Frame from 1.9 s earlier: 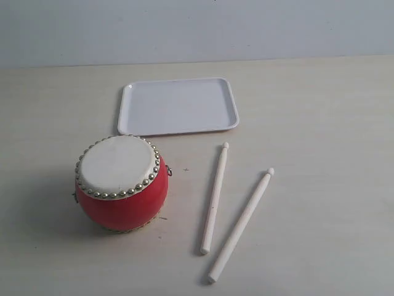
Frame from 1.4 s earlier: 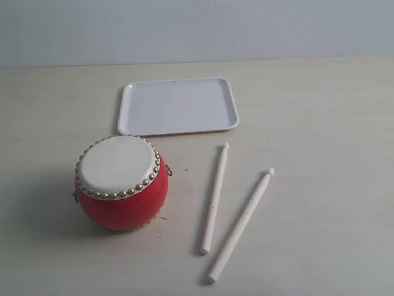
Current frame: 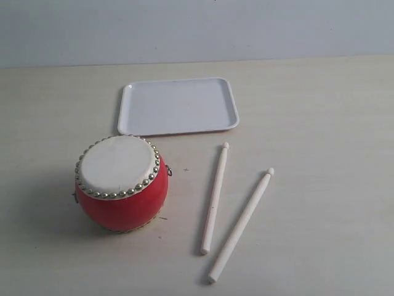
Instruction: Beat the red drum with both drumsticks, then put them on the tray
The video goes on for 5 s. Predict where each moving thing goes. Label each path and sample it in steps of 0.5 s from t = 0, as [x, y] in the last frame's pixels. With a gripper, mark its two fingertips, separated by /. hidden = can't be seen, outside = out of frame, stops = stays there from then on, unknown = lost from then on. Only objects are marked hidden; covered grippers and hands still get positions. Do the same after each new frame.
white wooden drumstick: [215, 199] [215, 199] [215, 199] [215, 199] [215, 199] [215, 199] [215, 199] [219, 200] [228, 140] [150, 98] [65, 100]
robot's left gripper: outside outside outside outside [209, 147]/[243, 164] [209, 191]/[242, 206] [205, 196]/[236, 210] [212, 212]/[227, 218] [220, 159]/[232, 164] [175, 98]/[188, 105] [5, 140]/[15, 149]

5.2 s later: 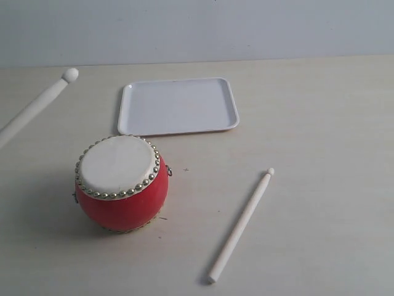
white wooden drumstick: [34, 109] [31, 110] [27, 112] [23, 113] [23, 113] [23, 113] [30, 126] [42, 149] [43, 154] [44, 164] [48, 190]
white wooden drumstick: [241, 226] [241, 226] [241, 226] [241, 226] [241, 226] [241, 226] [229, 218] [214, 204] [202, 199] [189, 178] [174, 111]
robot's left gripper: outside outside outside outside outside outside outside outside outside outside outside/[0, 227]
robot's right gripper: outside outside [307, 131]/[307, 131] [240, 215]/[271, 224] [218, 232]/[250, 246] [216, 246]/[242, 259] [229, 227]/[241, 228] [238, 222]/[245, 210] [212, 174]/[219, 162] [219, 222]/[226, 211] [206, 150]/[214, 140]

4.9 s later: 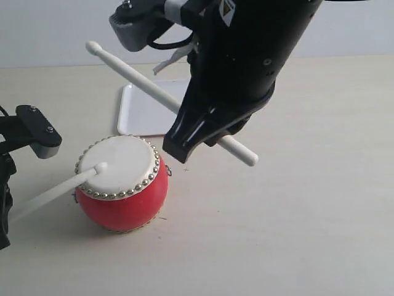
white wooden drumstick: [48, 197] [45, 163] [43, 129] [42, 115] [47, 176] [45, 80] [103, 42] [133, 61] [145, 89] [144, 101] [144, 113]
white wooden drumstick: [172, 104] [178, 139] [184, 175] [188, 186] [182, 101] [213, 46] [215, 38] [193, 60] [183, 101] [184, 113] [185, 125]
robot's left gripper: outside outside outside/[1, 233] outside/[4, 162] outside/[5, 247] [18, 91]/[27, 101] [104, 52]/[113, 57] [132, 75]/[140, 76] [139, 103]/[147, 104] [133, 101]/[154, 103] [118, 63]/[119, 63]
robot's right gripper: [203, 143]/[212, 133] [224, 223]/[231, 213] [199, 133]/[208, 123] [213, 229]/[220, 219] [208, 134]/[218, 124] [242, 87]/[251, 77] [227, 60]/[237, 55] [189, 88]/[196, 84] [188, 108]/[201, 104] [185, 96]/[205, 89] [237, 63]/[237, 63]

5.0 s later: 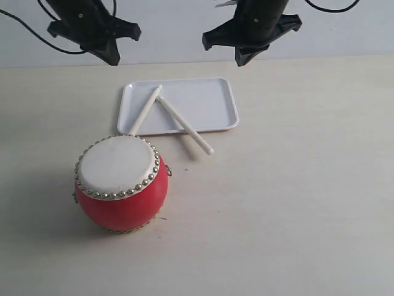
robot's left gripper: [118, 63]/[119, 63] [33, 56]/[33, 56] outside outside outside outside outside stops
robot's right gripper: [237, 63]/[237, 63] [300, 61]/[300, 61] outside [392, 62]/[393, 62] [393, 62]/[393, 62] [393, 62]/[393, 62] [393, 62]/[393, 62] [393, 62]/[393, 62] [393, 61]/[393, 61] outside outside

